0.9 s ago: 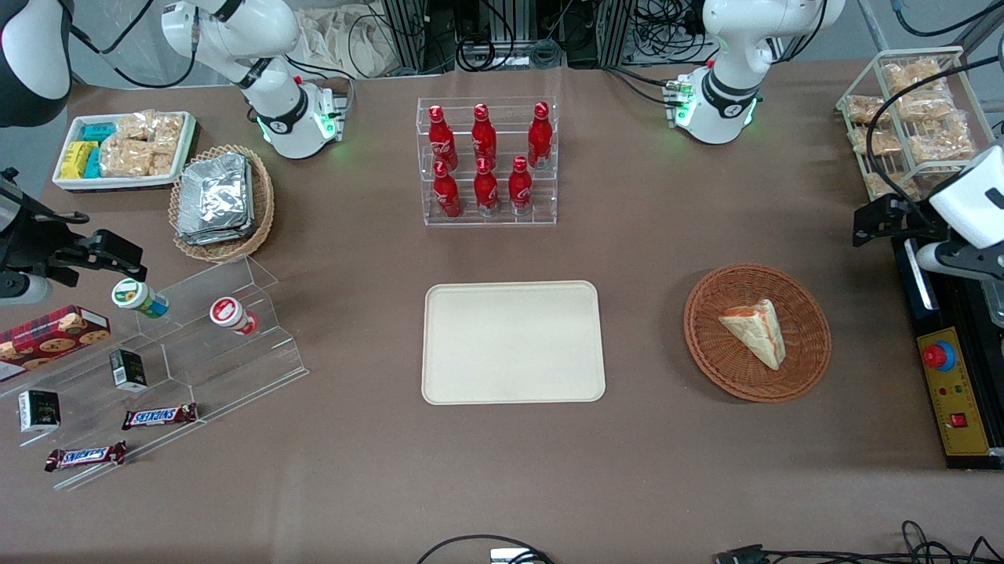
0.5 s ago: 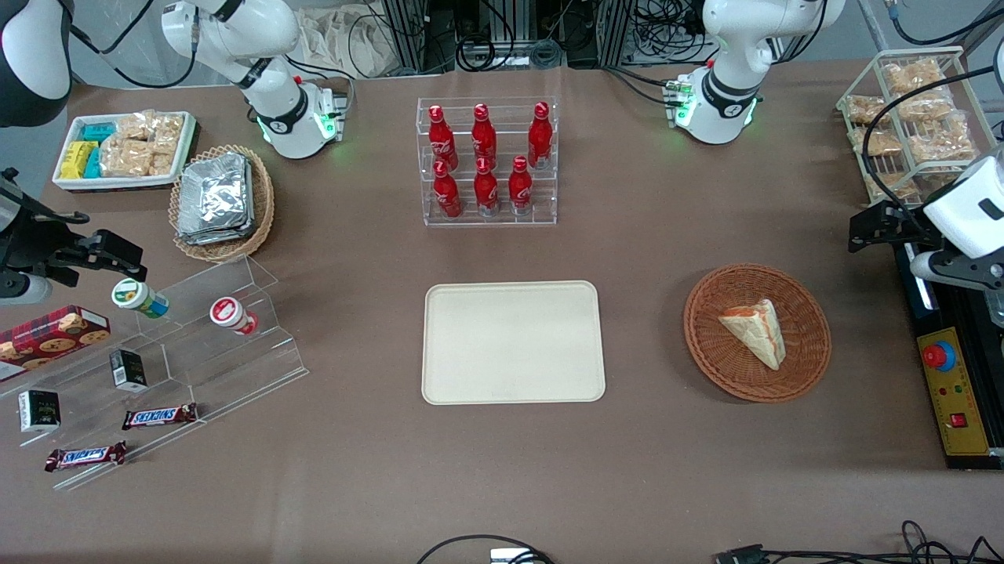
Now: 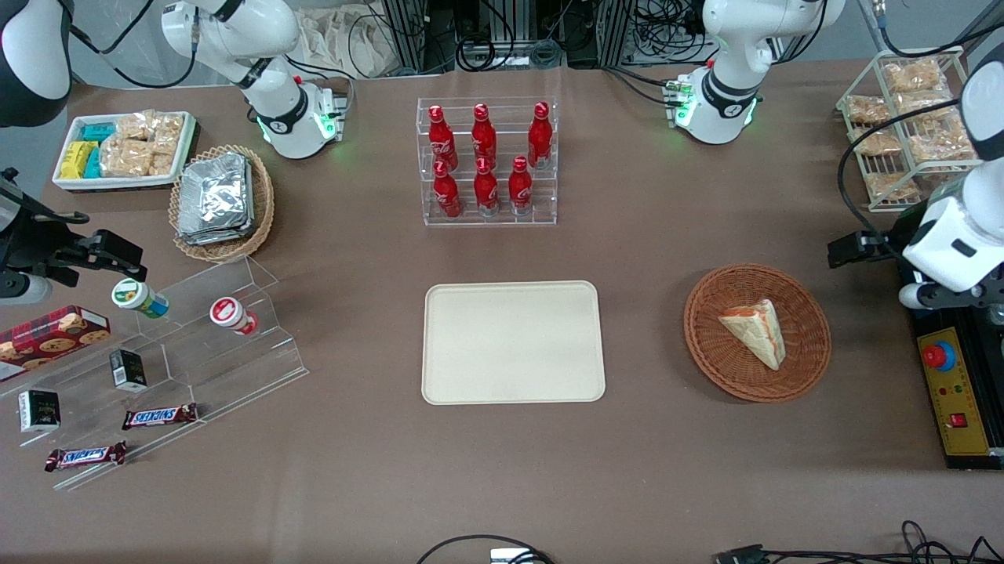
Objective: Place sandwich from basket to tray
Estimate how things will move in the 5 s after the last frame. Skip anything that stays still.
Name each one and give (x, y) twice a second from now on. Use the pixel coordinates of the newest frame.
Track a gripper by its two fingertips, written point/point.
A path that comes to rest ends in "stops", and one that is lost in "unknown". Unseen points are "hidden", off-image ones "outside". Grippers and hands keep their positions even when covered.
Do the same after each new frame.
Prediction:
triangular sandwich: (756, 331) (756, 331) (756, 331) (756, 331) (756, 331) (756, 331) (759, 328) (764, 324) hidden hidden (566, 334)
gripper: (834, 261)/(895, 257) (815, 289)/(869, 272) (805, 295)/(854, 277) (782, 315)/(821, 290) (760, 339)/(788, 307) (743, 333)/(767, 306) (759, 325)/(770, 313) (734, 306)/(744, 302) (578, 302)/(588, 302) (567, 325)/(581, 326) (555, 330)/(600, 331)

